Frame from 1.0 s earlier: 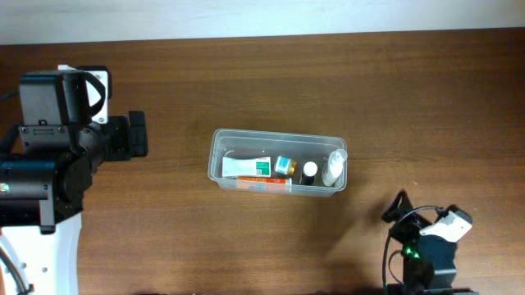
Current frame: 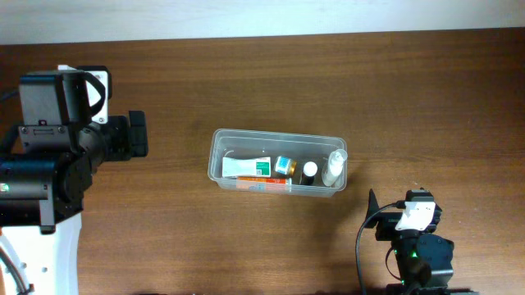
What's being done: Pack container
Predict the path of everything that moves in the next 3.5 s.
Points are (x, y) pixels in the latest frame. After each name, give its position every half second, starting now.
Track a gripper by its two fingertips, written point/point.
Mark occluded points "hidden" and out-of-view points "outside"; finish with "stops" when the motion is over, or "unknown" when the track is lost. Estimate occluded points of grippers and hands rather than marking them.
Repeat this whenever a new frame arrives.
robot's left gripper: (78, 127)/(137, 124) (78, 127)/(137, 124) (64, 172)/(127, 165) (123, 201)/(172, 201) (141, 208)/(185, 210) (150, 204)/(191, 208) stops

